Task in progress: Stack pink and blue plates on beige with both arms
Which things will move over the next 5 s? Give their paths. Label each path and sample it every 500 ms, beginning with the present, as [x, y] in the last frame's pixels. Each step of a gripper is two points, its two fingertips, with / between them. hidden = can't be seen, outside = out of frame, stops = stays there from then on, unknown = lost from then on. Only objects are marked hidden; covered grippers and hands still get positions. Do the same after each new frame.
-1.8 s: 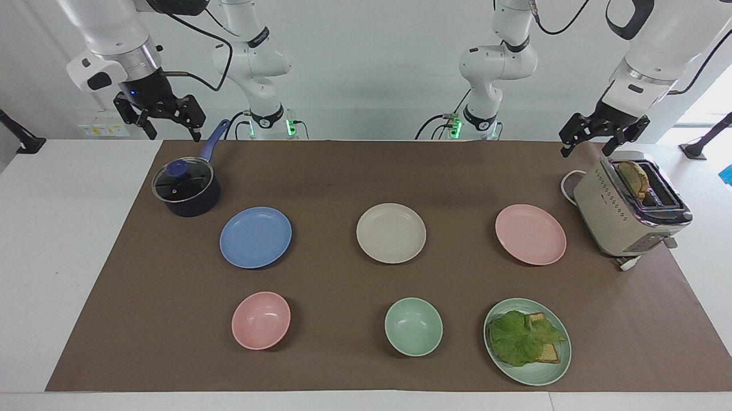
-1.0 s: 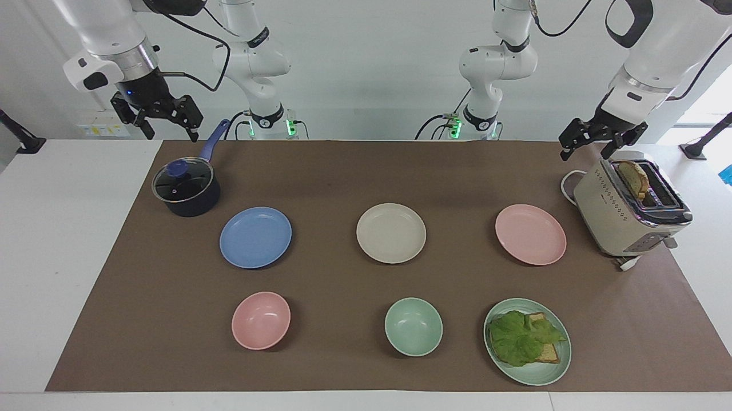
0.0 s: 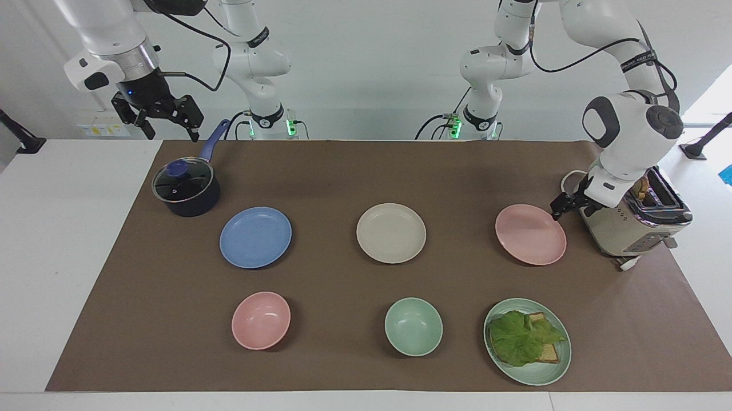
pink plate: [531, 234] [531, 234] [531, 234] [527, 234] [526, 230] [501, 214] [441, 218] [399, 225] [396, 231] stops
robot's left gripper: [554, 217]/[584, 214] [551, 224]/[580, 222] [541, 229]/[568, 227] [548, 231]/[555, 230] [557, 221]/[558, 221] [535, 209]/[536, 209] [472, 207]/[474, 207] [427, 218]/[428, 218] [428, 223]/[430, 223] [421, 223]/[430, 223] [417, 223]/[445, 223]

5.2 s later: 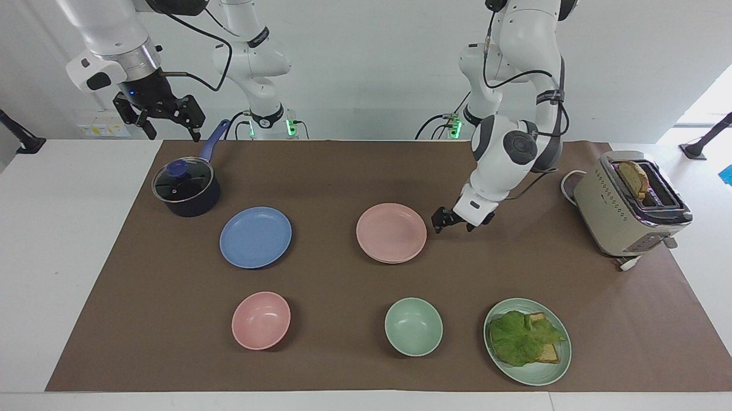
blue plate: [255, 237] [255, 237] [255, 237] [255, 237] [255, 237] [255, 237] [255, 238] [261, 242] [266, 227] [331, 217] [382, 216]
robot's left gripper: [435, 229]/[464, 228] [494, 234]/[524, 233] [531, 222]/[564, 221] [559, 195]/[596, 194] [567, 170]/[605, 169] [565, 156]/[602, 154] stops
robot's right gripper: [155, 136]/[196, 139] [155, 136]/[196, 139] [155, 136]/[196, 139] [155, 138]/[196, 140] [175, 198]/[212, 200] [194, 237]/[228, 238] [211, 250]/[237, 249] [224, 249]/[227, 249] [225, 225]/[227, 225] [290, 222]/[292, 222] [350, 220]/[351, 219]

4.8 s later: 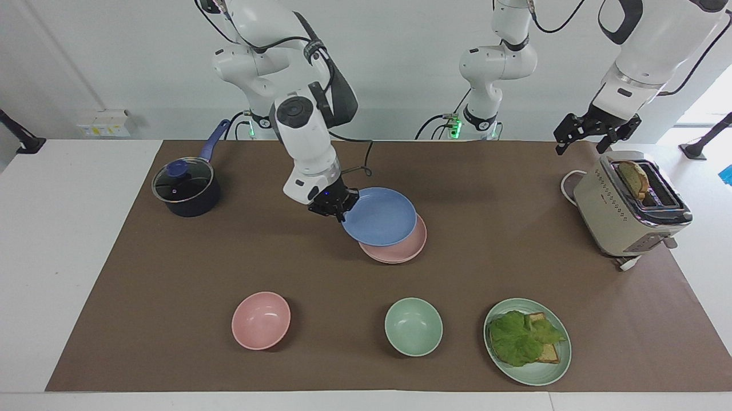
blue plate: [379, 216] [391, 218] [390, 221] [391, 226] stops
robot's right gripper: [340, 220]/[341, 220] [355, 221]/[356, 221] [354, 224]/[355, 224] [354, 227]/[356, 227] [341, 230]/[362, 227] [274, 224]/[309, 223] [215, 198]/[252, 201] [194, 161]/[233, 165] [163, 133]/[205, 137] [150, 129]/[189, 134] [151, 129]/[190, 133]

